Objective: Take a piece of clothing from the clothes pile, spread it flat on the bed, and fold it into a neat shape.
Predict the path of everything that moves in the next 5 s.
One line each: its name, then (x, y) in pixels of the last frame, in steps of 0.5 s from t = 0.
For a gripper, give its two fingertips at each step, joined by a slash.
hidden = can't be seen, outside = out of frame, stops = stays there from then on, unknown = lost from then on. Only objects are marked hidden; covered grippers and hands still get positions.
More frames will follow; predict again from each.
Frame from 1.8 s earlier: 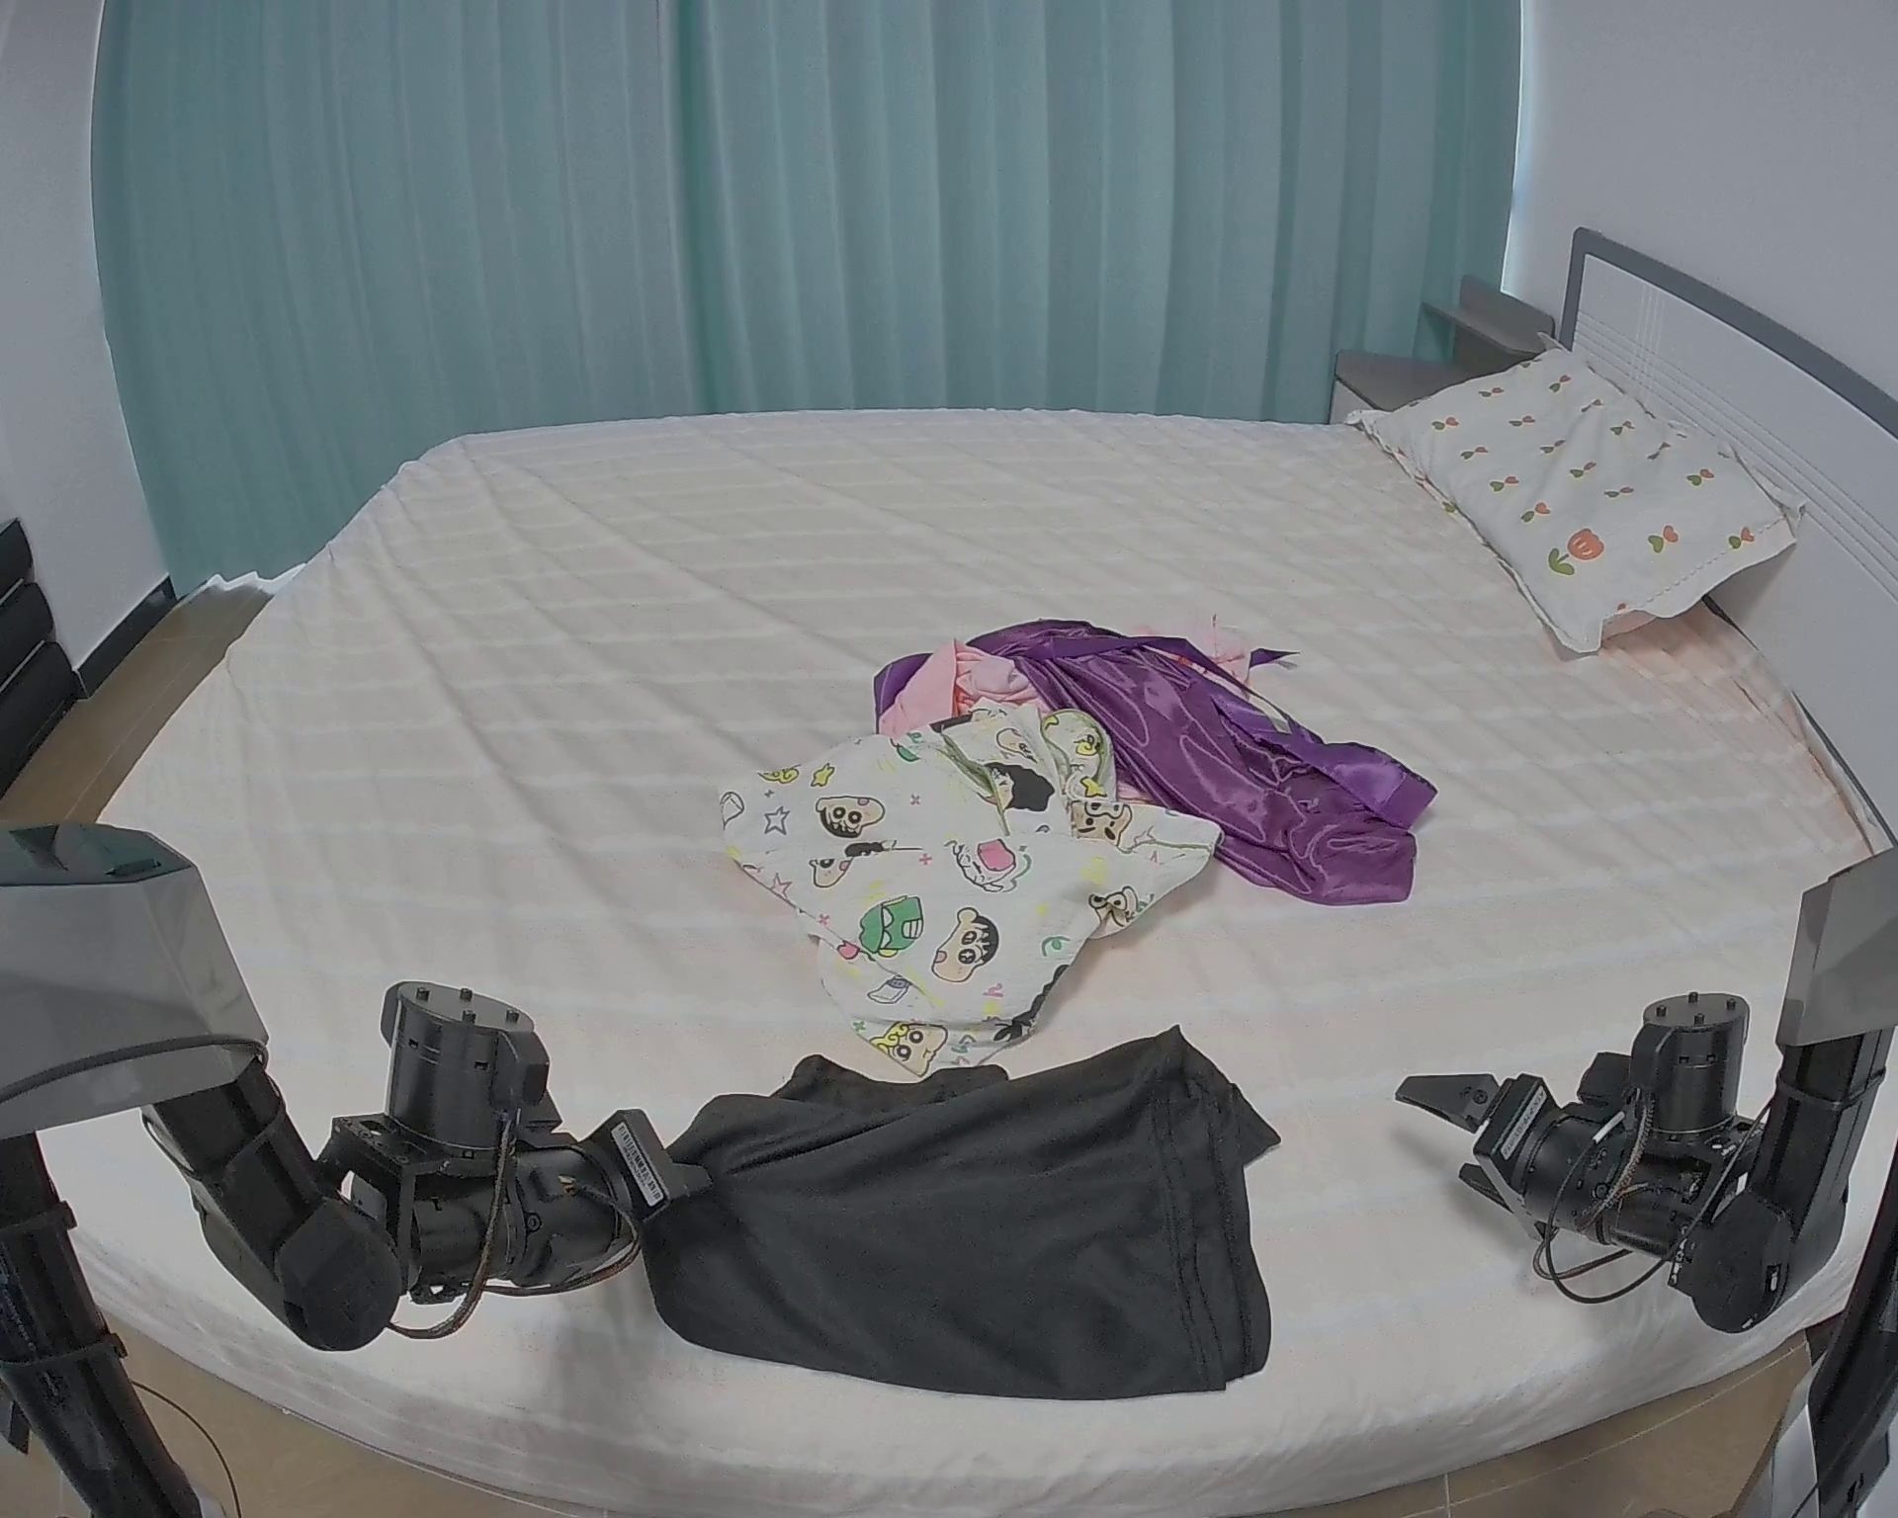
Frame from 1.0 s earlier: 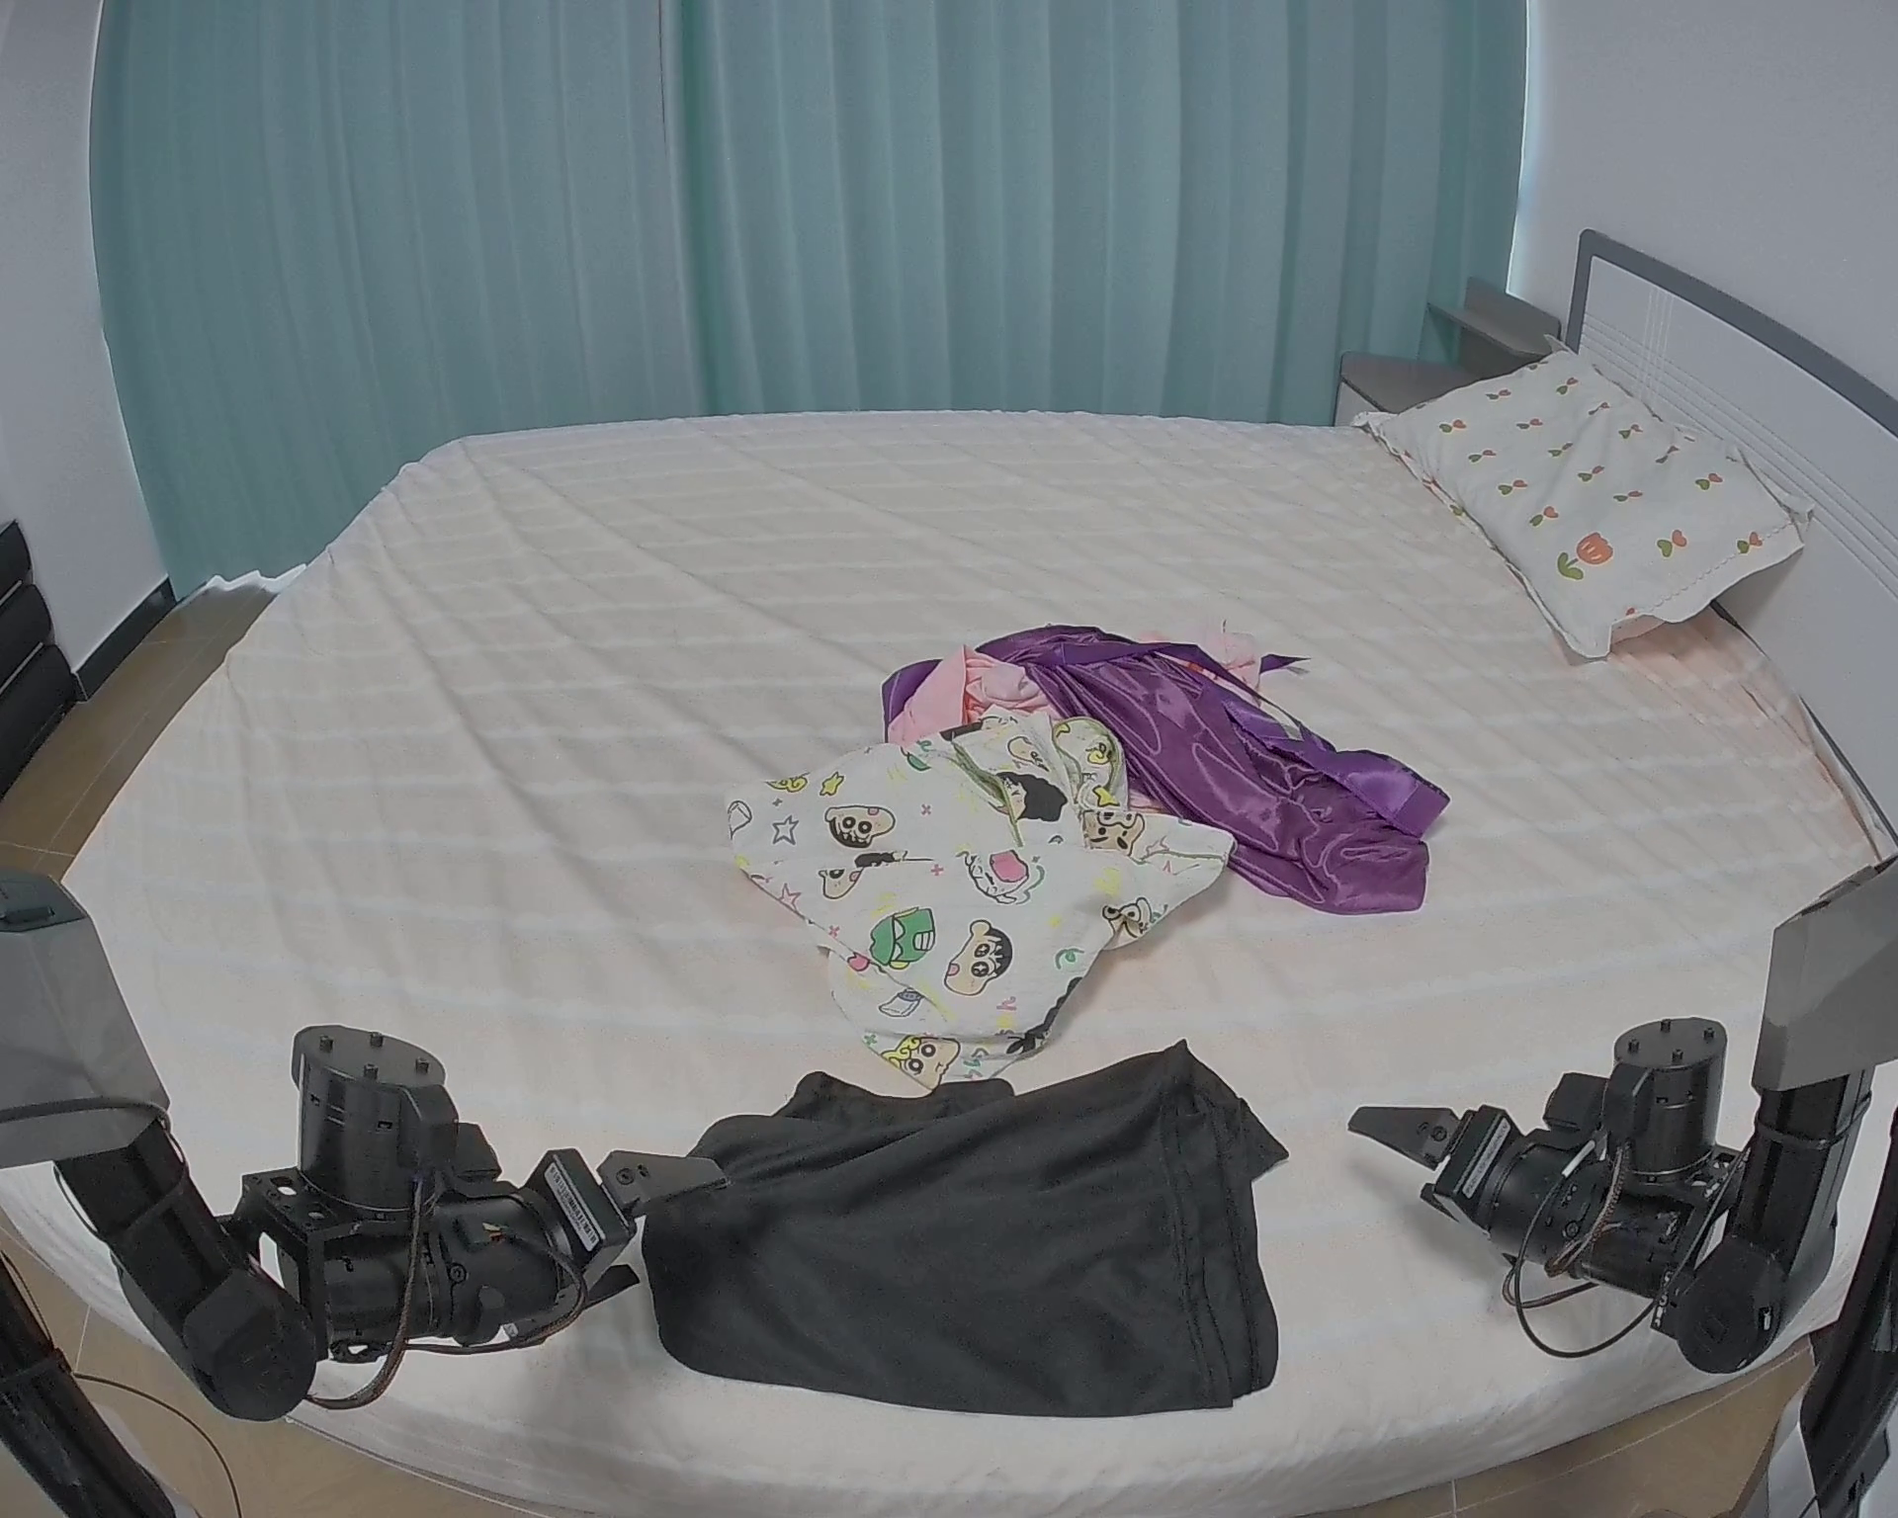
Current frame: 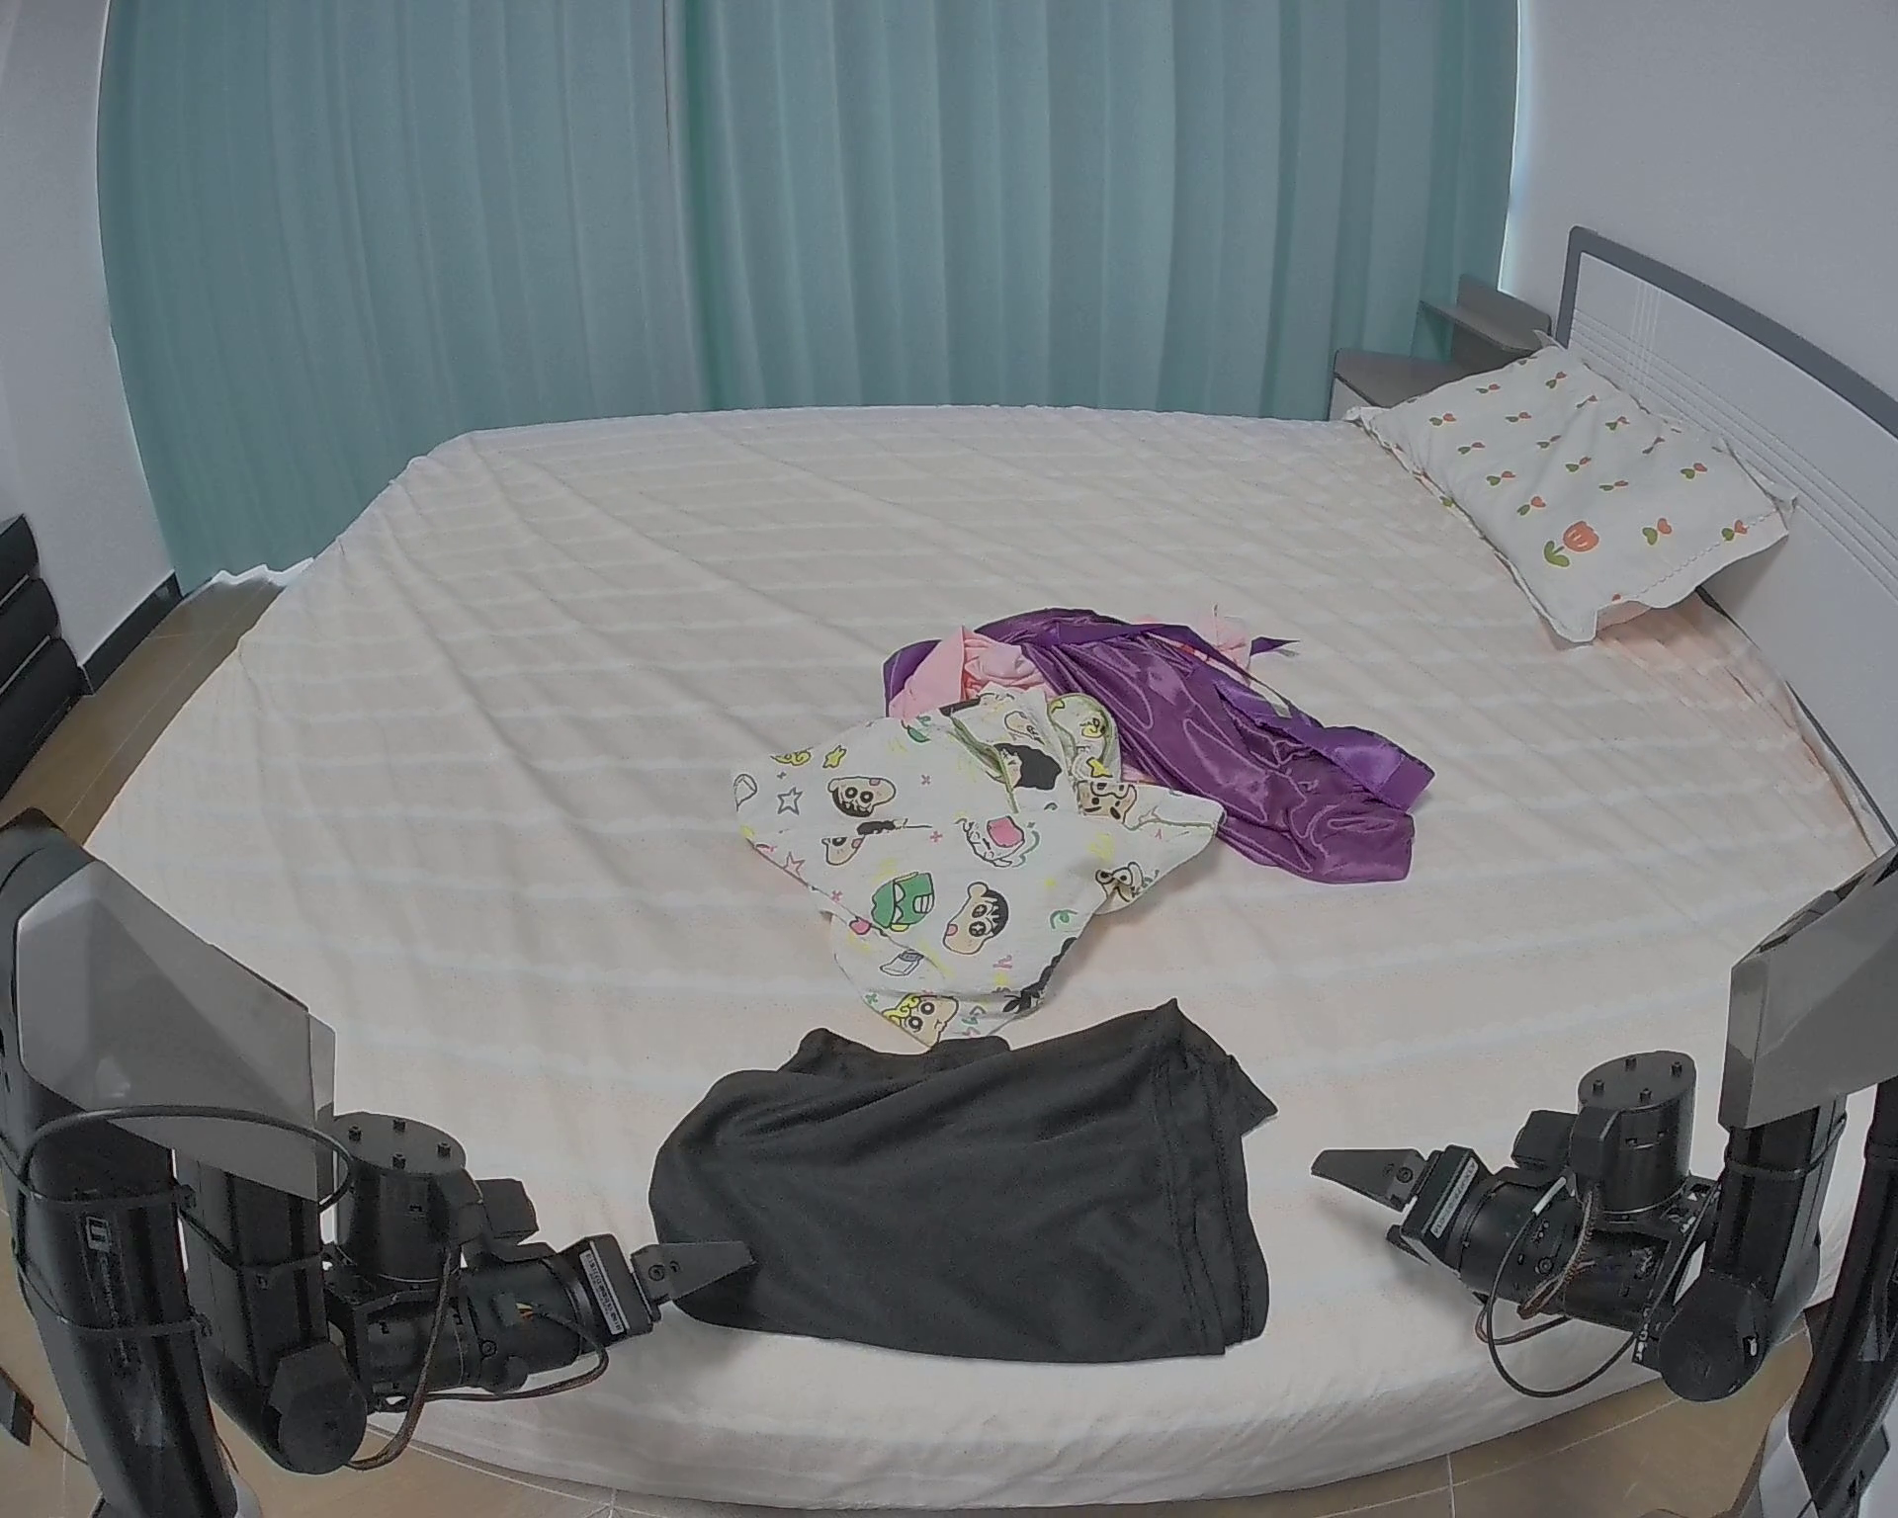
robot's left gripper: (647, 1301)/(745, 1257) (686, 1283)/(711, 1271) (698, 1277)/(704, 1273) (690, 1282)/(696, 1278) (691, 1293)/(698, 1289) (647, 1298)/(731, 1235) (639, 1142)/(718, 1063) (732, 1100)/(834, 1041) (759, 1060)/(766, 1055) (737, 1030)/(743, 1024) (721, 1040)/(727, 1034)
robot's right gripper: (1323, 1159)/(1394, 1228) (1323, 1158)/(1394, 1227) (1324, 1157)/(1394, 1227) (1208, 1206)/(1293, 1257) (1212, 1304)/(1218, 1306) (1186, 1304)/(1274, 1331) (1198, 1282)/(1293, 1318) (1197, 1281)/(1292, 1318) (1196, 1285)/(1291, 1322) (1223, 1248)/(1318, 1290) (1231, 1115)/(1313, 1173)

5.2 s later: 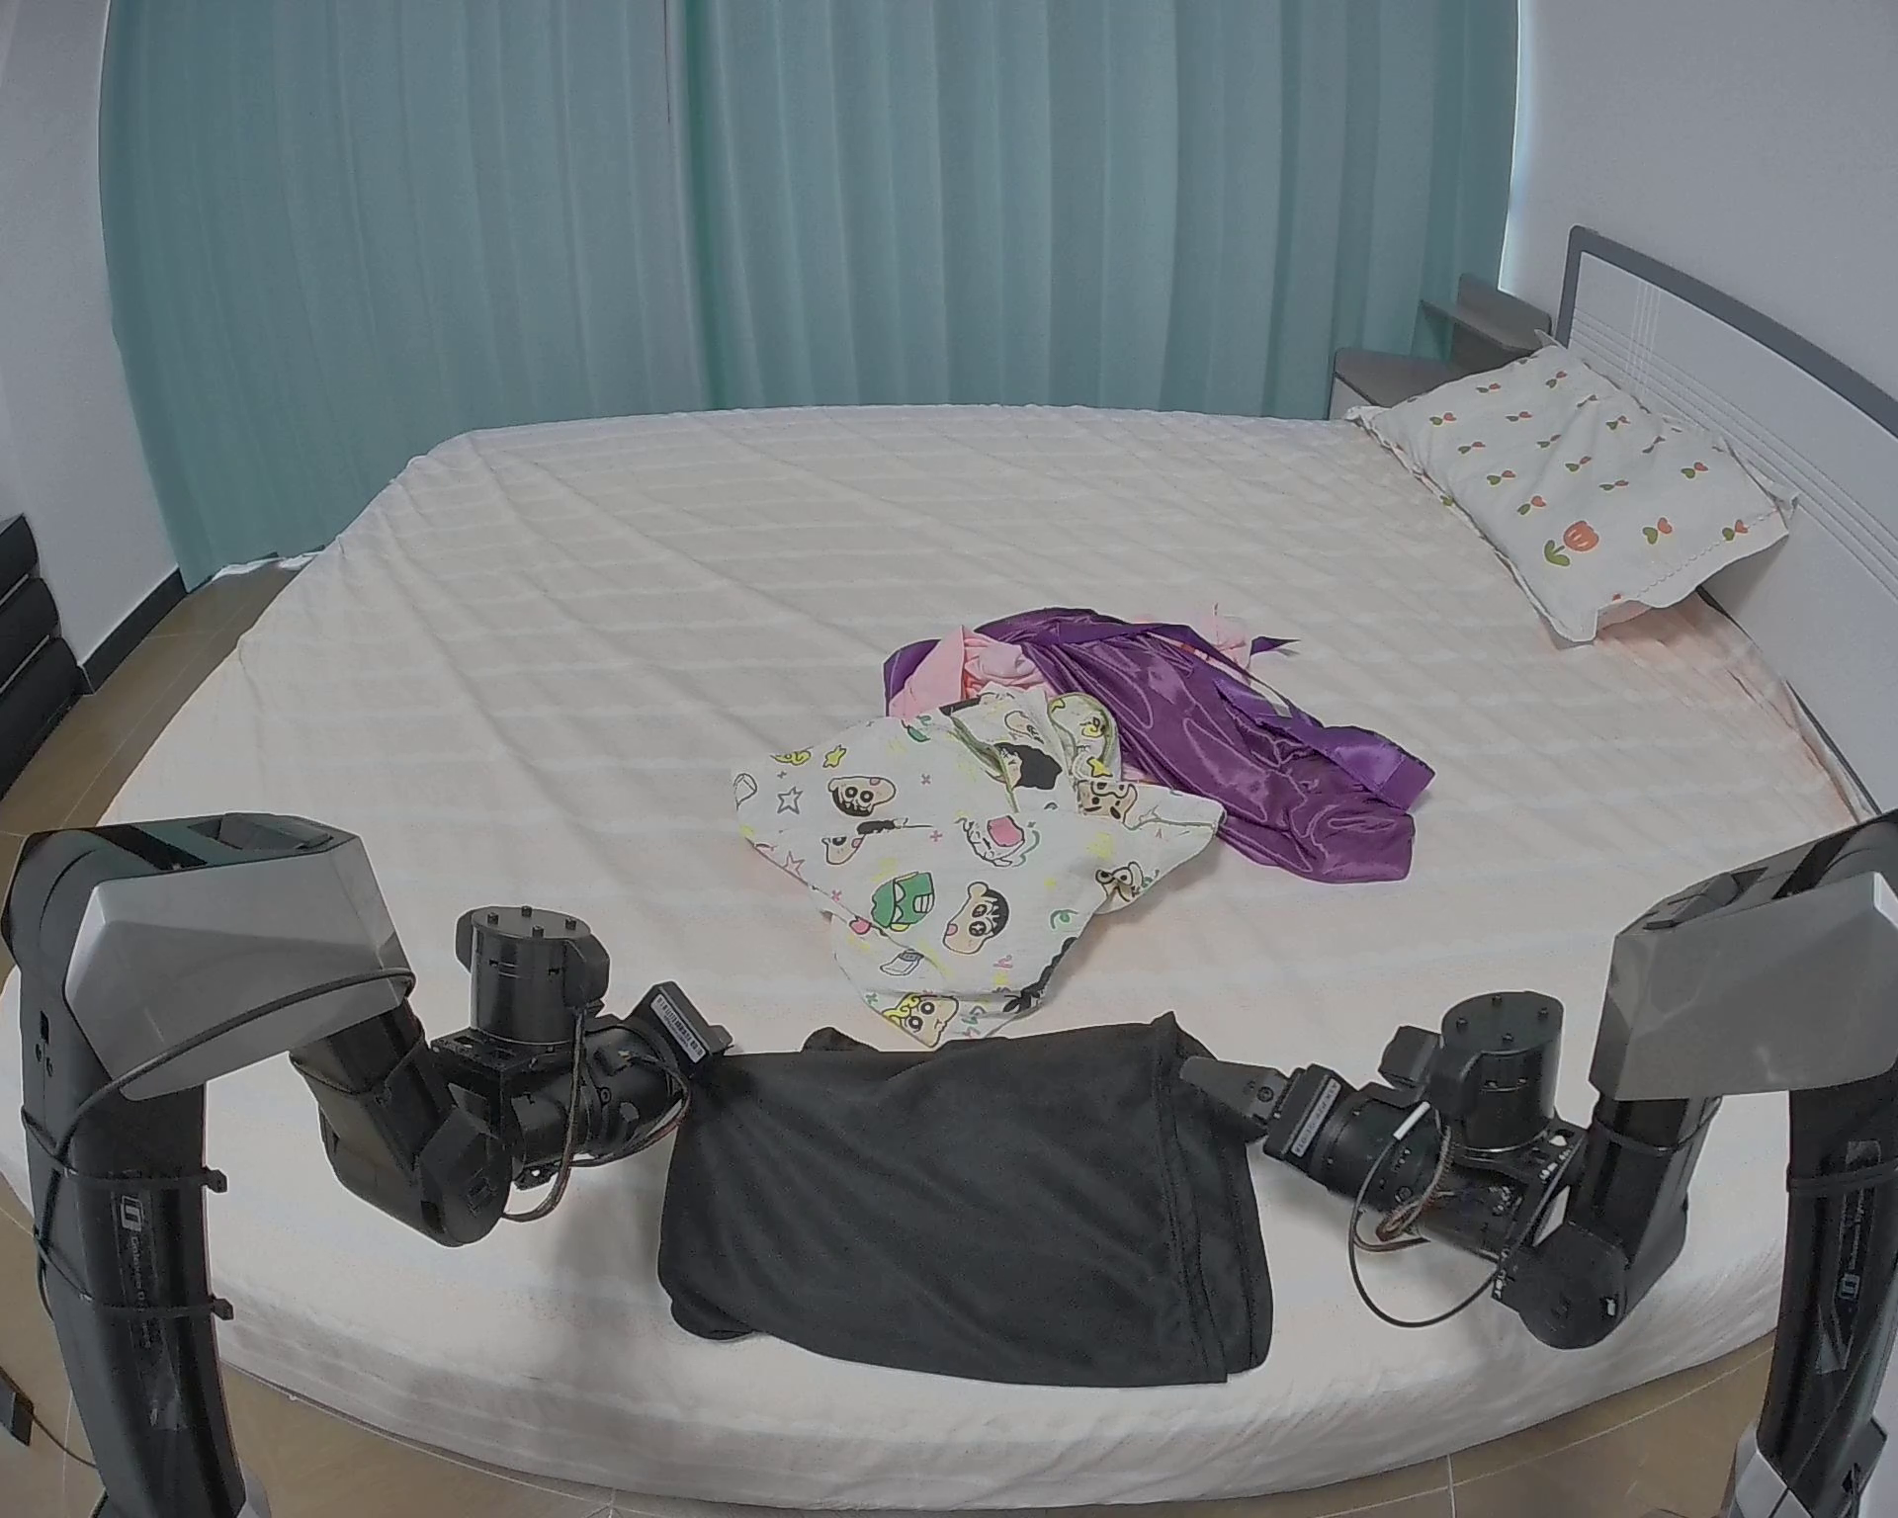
robot's left gripper: (723, 1042)/(728, 1036) (723, 1042)/(729, 1036) (724, 1030)/(729, 1024) (699, 1062)/(775, 980) (633, 963)/(712, 874) (474, 966)/(564, 887) (305, 1041)/(405, 980) (39, 1106)/(134, 1063) outside/(85, 1233) (61, 1242)/(191, 1307) (92, 1265)/(228, 1340)
robot's right gripper: (1195, 1065)/(1276, 1122) (1173, 1065)/(1186, 1073) (1206, 1047)/(1211, 1051) (1183, 1028)/(1255, 1074) (1306, 971)/(1383, 1029) (1463, 963)/(1561, 991) (1655, 1107)/(1748, 1110) (1796, 1204)/(1877, 1202) (1833, 1230)/outside (1805, 1259)/outside (1810, 1252)/outside

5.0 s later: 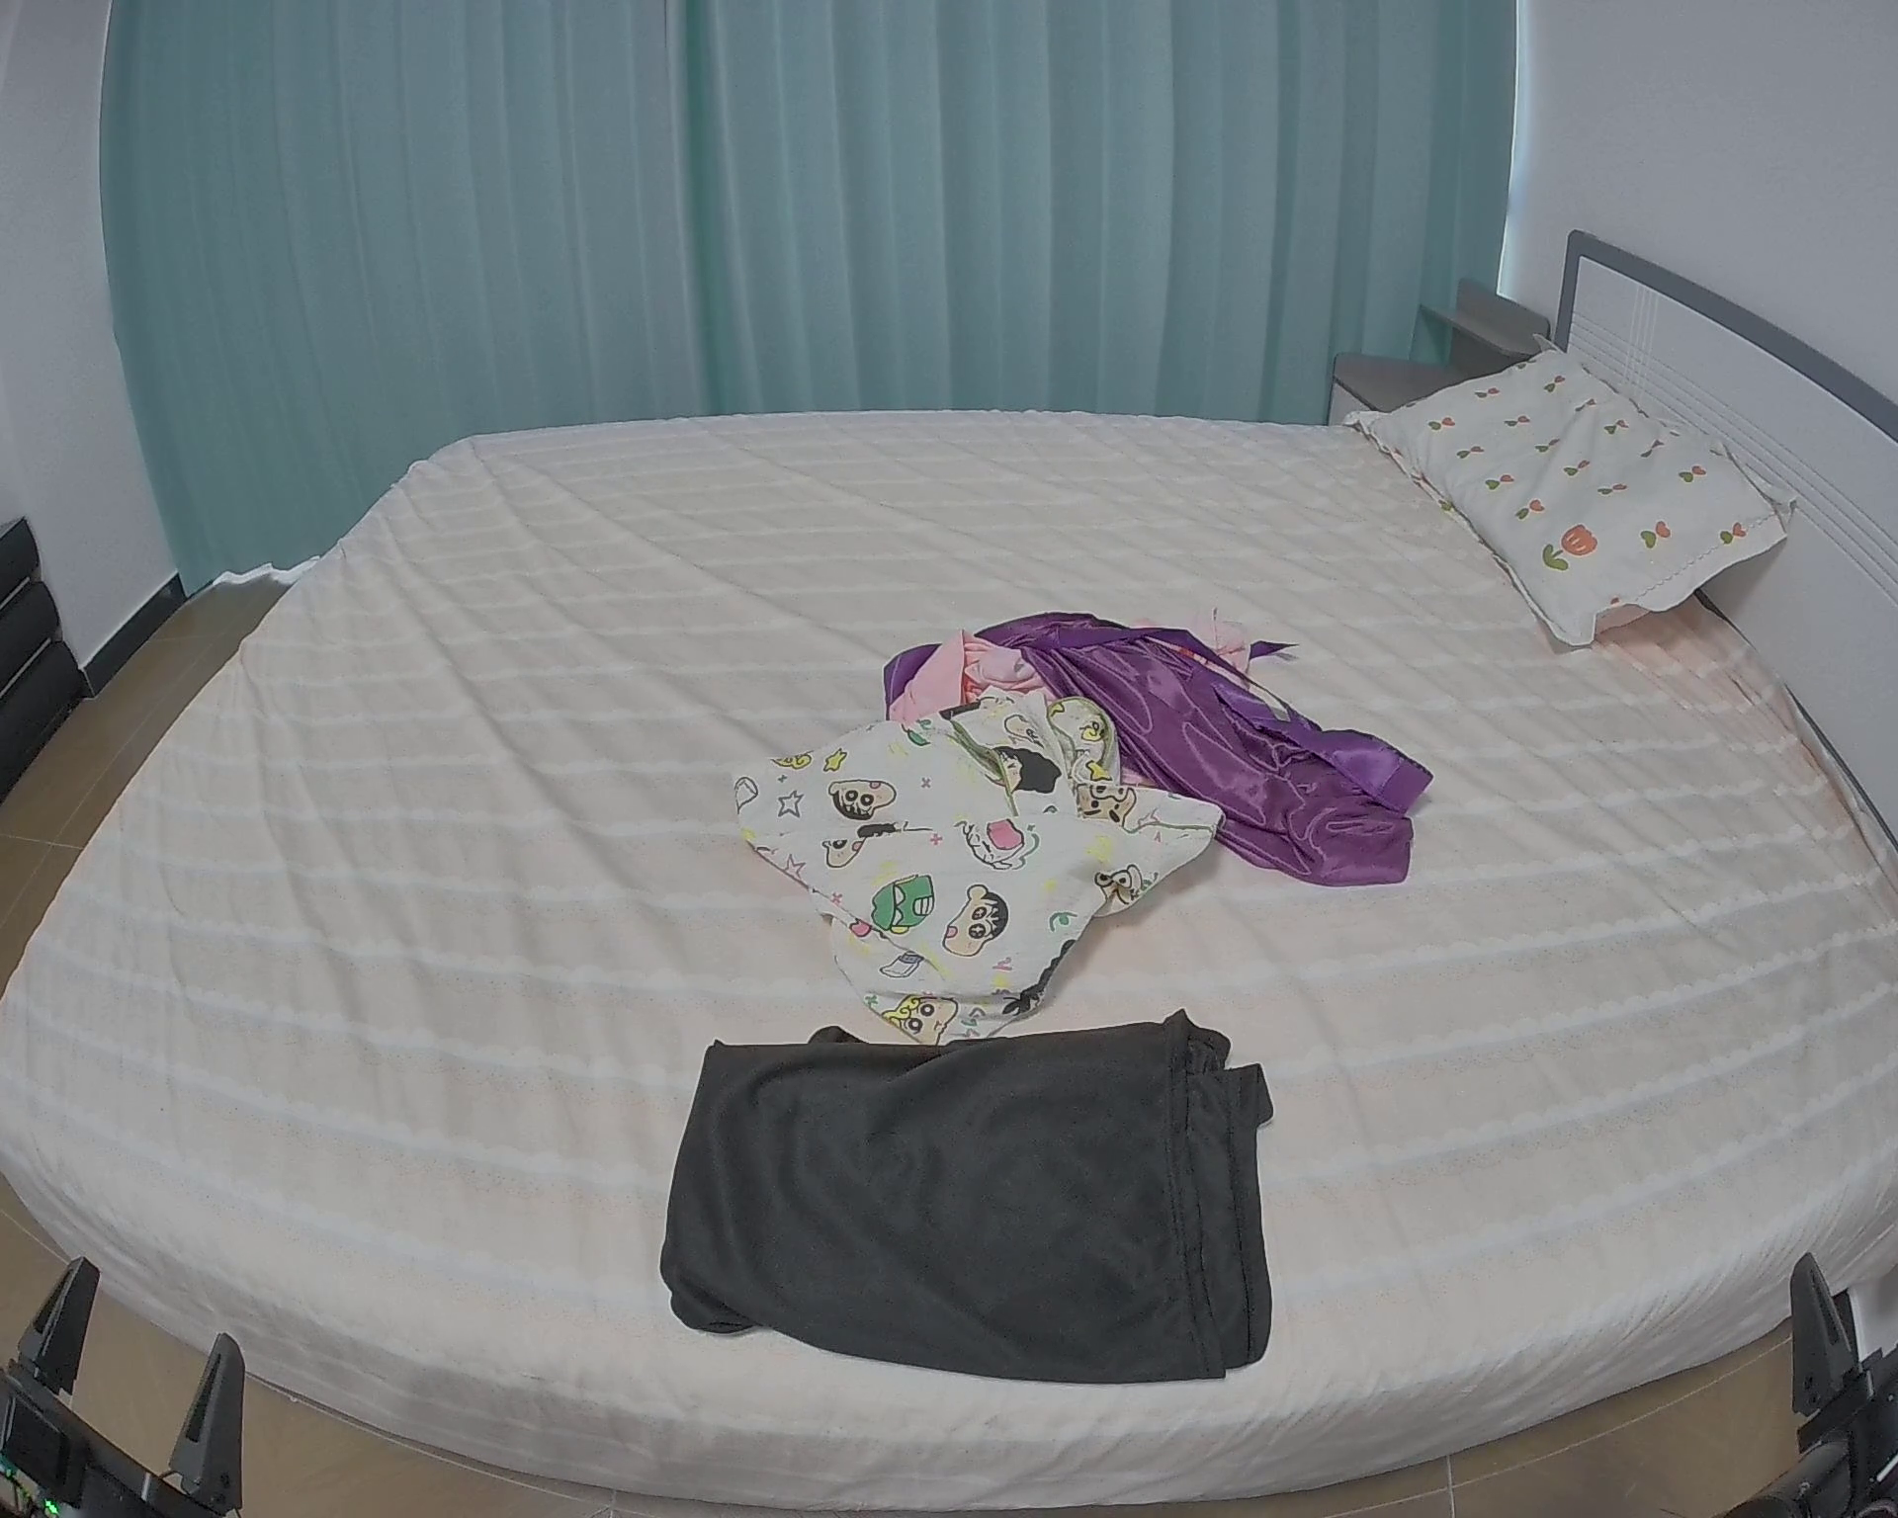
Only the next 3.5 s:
robot's right gripper: (1810, 1252)/outside (1786, 1276)/(1887, 1210) stops

